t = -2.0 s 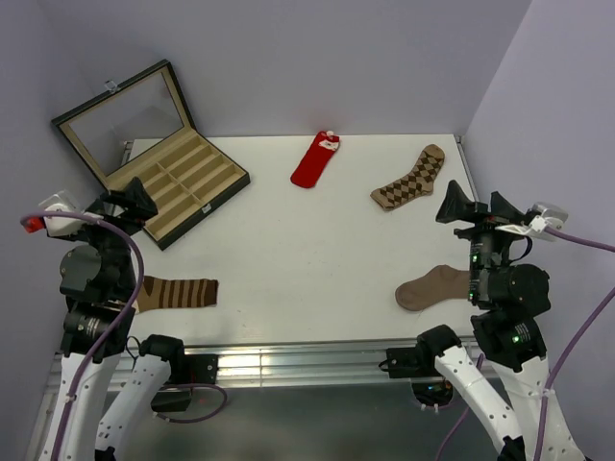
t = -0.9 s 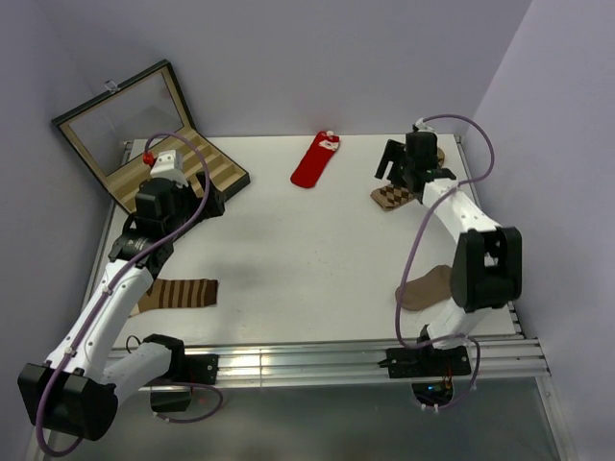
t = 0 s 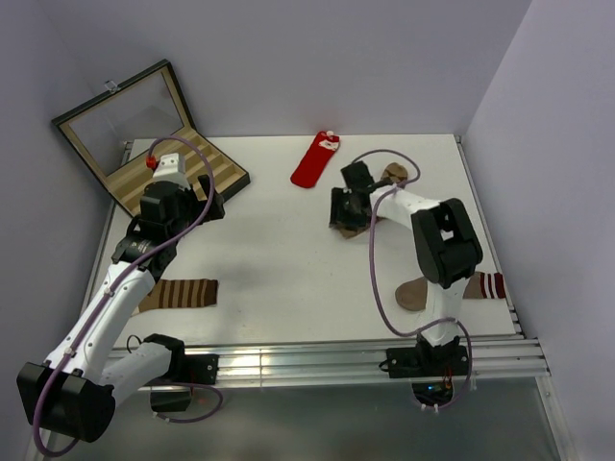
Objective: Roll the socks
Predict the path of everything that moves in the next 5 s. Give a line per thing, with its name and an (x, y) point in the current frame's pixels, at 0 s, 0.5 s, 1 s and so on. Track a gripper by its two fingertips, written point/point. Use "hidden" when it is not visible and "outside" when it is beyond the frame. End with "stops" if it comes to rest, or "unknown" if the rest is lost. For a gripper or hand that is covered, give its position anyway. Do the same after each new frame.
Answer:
brown argyle sock: (377, 203) (350, 220) (349, 220) (344, 219) (338, 218) (337, 218) (337, 217) (337, 217) (335, 218) (333, 218) (321, 220)
robot's left gripper: (188, 203)/(221, 197) (188, 203)/(221, 197) (188, 204)/(222, 198) (189, 206)/(222, 200) (189, 206)/(222, 199) (187, 207)/(220, 199) (185, 207)/(218, 199) (185, 207)/(218, 200) (185, 207)/(218, 200) (188, 208)/(221, 201) (206, 220)/(235, 209)
robot's right gripper: (331, 226)/(347, 228) (308, 249)/(327, 245) (325, 246)/(335, 243) (313, 246)/(323, 242) (305, 247)/(318, 243) (298, 254)/(312, 243) (301, 265)/(312, 252) (304, 258)/(314, 245) (306, 255)/(311, 248) (300, 254)/(300, 254) (287, 258)/(287, 258)

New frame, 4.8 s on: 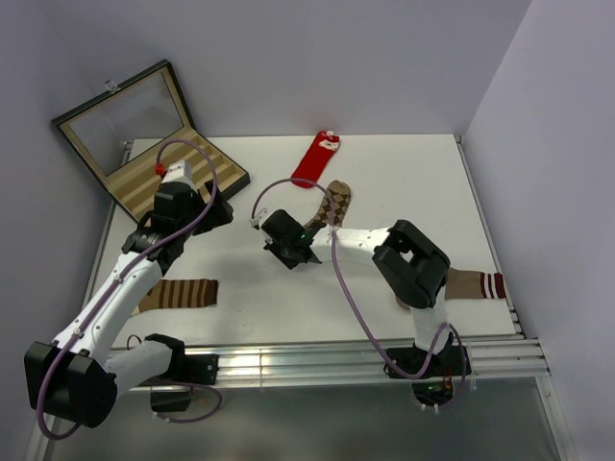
robot's left gripper: (200, 218)/(231, 208) (223, 241)/(249, 227) (245, 256)/(266, 243) (263, 263)/(273, 257) (273, 255)/(280, 251) (275, 252)/(283, 247) (278, 250)/(283, 246) stops

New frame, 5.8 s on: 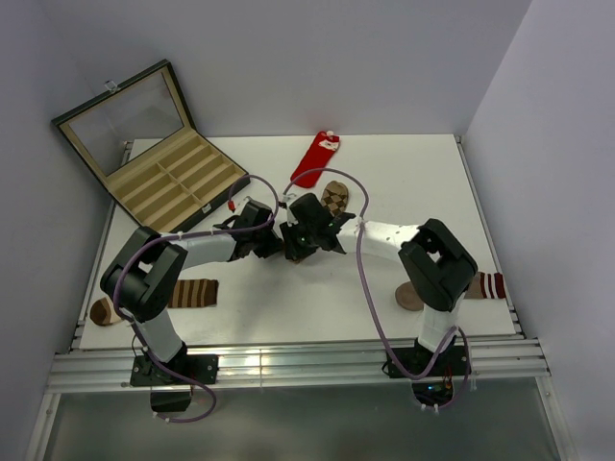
brown argyle sock: (319, 223) (317, 221) (315, 218) (312, 217) (311, 217) (308, 222) (302, 231) stops
robot's left gripper: (279, 248)/(283, 245) (279, 248)/(283, 245) (279, 248)/(283, 245) (267, 255)/(272, 250) (251, 259)/(257, 253) (250, 261)/(256, 255) (253, 262)/(261, 255) (259, 258)/(269, 249) (263, 258)/(272, 250) (264, 257)/(269, 253) (268, 254)/(268, 254)
robot's right gripper: (287, 257)/(291, 254) (291, 258)/(296, 255) (291, 257)/(297, 254) (291, 257)/(297, 253) (294, 254)/(295, 252) (284, 258)/(284, 258) (280, 266)/(280, 266) (280, 266)/(280, 266) (280, 266)/(280, 266) (280, 266)/(280, 266) (281, 261)/(285, 261)

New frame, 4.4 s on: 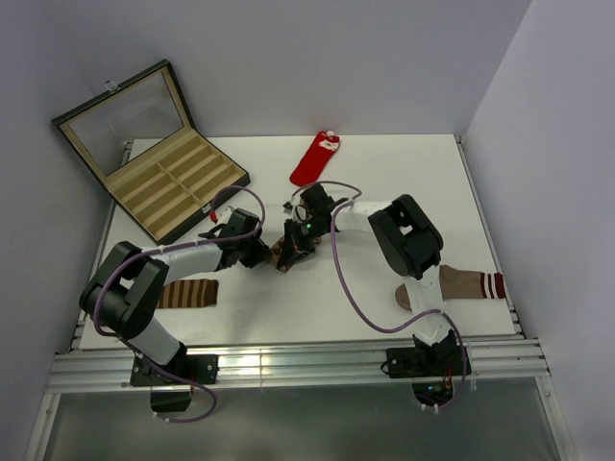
robot's left gripper: (264, 257)/(270, 252) (268, 254)/(268, 254) (269, 254)/(269, 254) (269, 254)/(269, 254) (269, 254)/(269, 254) (269, 254)/(269, 254) (261, 256)/(267, 251) (257, 260)/(267, 249) (267, 256)/(277, 244) (274, 256)/(278, 252) (277, 256)/(278, 255)
robot's right gripper: (280, 266)/(280, 266) (282, 262)/(284, 262) (285, 262)/(295, 255) (275, 262)/(283, 253) (277, 269)/(284, 262) (280, 265)/(280, 265) (283, 264)/(283, 264) (288, 264)/(288, 264) (289, 263)/(289, 263) (289, 263)/(289, 263) (290, 260)/(295, 261)

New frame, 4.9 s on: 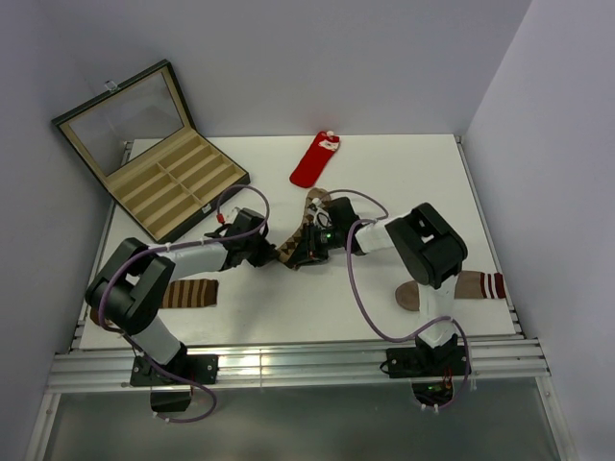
robot's right gripper: (289, 262)/(292, 263) (301, 234)/(307, 234) (303, 229)/(308, 229) (306, 238)/(312, 237) (284, 256)/(290, 251) (287, 263)/(293, 258) (291, 266)/(296, 262) (293, 265)/(294, 265) stops

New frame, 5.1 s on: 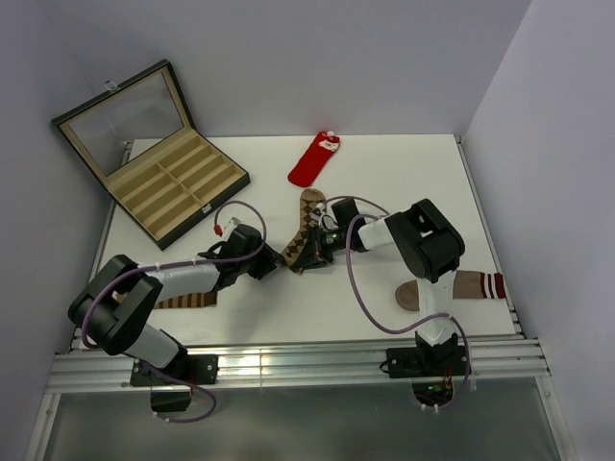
robot's left gripper: (275, 265)/(282, 257) (283, 258)/(285, 256) (285, 257)/(286, 256) (285, 257)/(286, 256) (285, 257)/(286, 256) (285, 257)/(286, 256) (277, 259)/(282, 255) (270, 263)/(281, 251) (275, 264)/(286, 253) (280, 265)/(291, 255) (291, 259)/(291, 259)
robot's right gripper: (295, 268)/(295, 268) (296, 268)/(296, 268) (296, 262)/(306, 260) (297, 260)/(308, 254) (293, 262)/(300, 256) (294, 266)/(301, 260) (294, 262)/(294, 262) (295, 264)/(295, 264) (299, 268)/(299, 268) stops

